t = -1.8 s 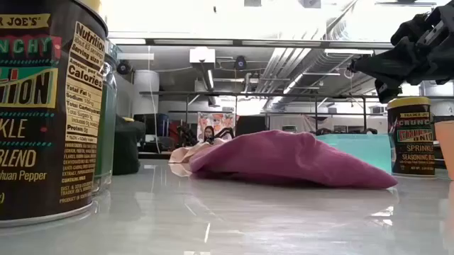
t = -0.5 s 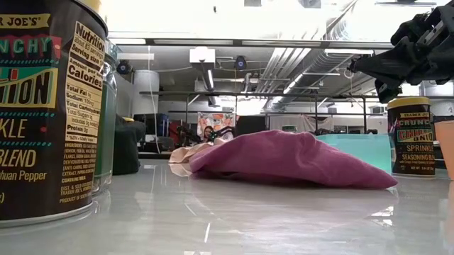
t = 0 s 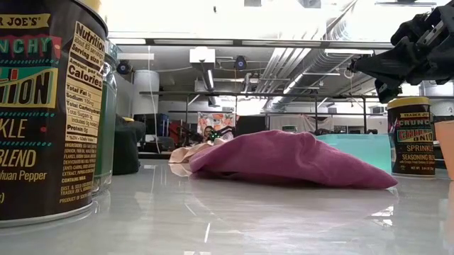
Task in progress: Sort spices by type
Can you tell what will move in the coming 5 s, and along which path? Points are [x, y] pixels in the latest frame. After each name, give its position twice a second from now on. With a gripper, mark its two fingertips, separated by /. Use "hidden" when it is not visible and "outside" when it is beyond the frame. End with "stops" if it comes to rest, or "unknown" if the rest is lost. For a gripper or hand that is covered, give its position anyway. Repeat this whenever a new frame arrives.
robot's left gripper: [116, 55]/[116, 55] [116, 55]/[116, 55] [116, 55]/[116, 55] [116, 55]/[116, 55] [116, 55]/[116, 55] [118, 4]/[118, 4] [139, 64]/[148, 58] [125, 105]/[143, 104] [118, 118]/[135, 118] [117, 127]/[133, 128] [116, 133]/[130, 134]

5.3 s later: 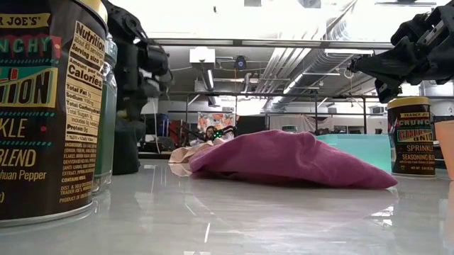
robot's left gripper: [123, 126]/[132, 126] [97, 43]/[88, 25] outside outside outside outside outside outside [97, 18]/outside outside [61, 13]/outside

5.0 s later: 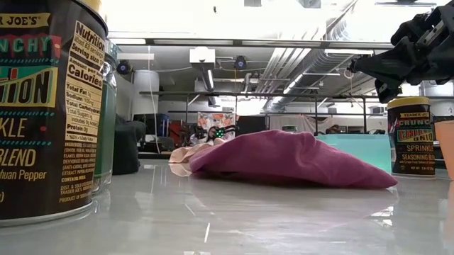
brown seasoning can with yellow lid: [34, 108] [34, 108] [34, 108] [34, 108] [34, 108] [33, 108] [37, 107] [85, 110] [127, 118] stops
glass oregano jar with green label: [84, 117] [84, 117] [84, 117] [84, 117] [85, 117] [83, 117] [80, 118] [108, 122] hidden hidden hidden
robot's left gripper: [61, 13]/outside [108, 39]/outside [100, 42]/outside [86, 37]/outside [93, 33]/outside [95, 50]/outside [95, 65]/[59, 19] [126, 72]/[106, 38] [148, 74]/[139, 49] [115, 15]/outside [139, 49]/[131, 14]

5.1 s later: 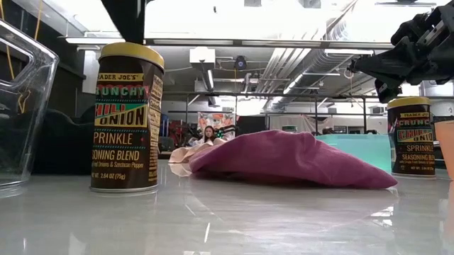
brown seasoning can with yellow lid: [128, 118] [128, 115] [121, 111] [121, 111] [123, 113] [123, 113] [115, 109] hidden hidden hidden hidden
robot's left gripper: [136, 57]/[126, 27] [128, 63]/[113, 22] [129, 42]/outside [136, 62]/[115, 28] [149, 85]/[131, 54] [140, 88]/[120, 68] outside outside outside outside outside

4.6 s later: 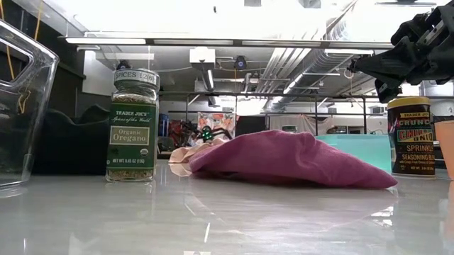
brown seasoning can with yellow lid: [411, 137] [411, 137] [411, 137] [411, 137] [411, 137] [411, 137] [402, 137] [348, 137] [286, 137] [278, 137] [278, 137]
robot's left gripper: outside outside outside outside outside [263, 0]/[263, 0] [249, 26]/[249, 26] [240, 30]/[240, 30] [245, 14]/[245, 14] [263, 32]/[264, 23] [283, 92]/[293, 79]
robot's right gripper: [355, 68]/[355, 68] [355, 68]/[355, 68] [355, 68]/[355, 68] [355, 68]/[355, 68] [362, 18]/[362, 18] [397, 75]/[397, 75] [408, 100]/[408, 100] [347, 111]/[347, 111] [283, 102]/[283, 102] [329, 47]/[329, 47] [349, 48]/[349, 48]

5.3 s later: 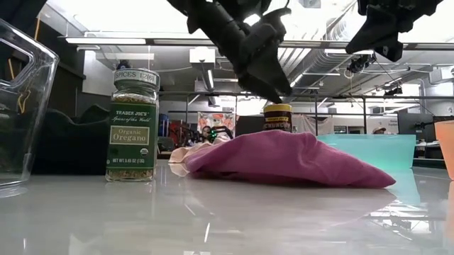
brown seasoning can with yellow lid: [278, 137] [278, 137] [273, 72] [154, 4] hidden hidden hidden hidden hidden hidden hidden
robot's left gripper: [280, 102]/[289, 94] [281, 123]/[291, 120] [276, 58]/[279, 51] outside outside outside outside outside [105, 81]/[118, 79] [89, 134]/[103, 141] [108, 143]/[115, 150]
robot's right gripper: [347, 52]/[347, 52] [348, 57]/[348, 57] [347, 57]/[347, 57] [333, 32]/[333, 32] outside [301, 4]/[301, 4] outside outside [285, 26]/[285, 26] [280, 52]/[280, 52] [280, 55]/[280, 55]

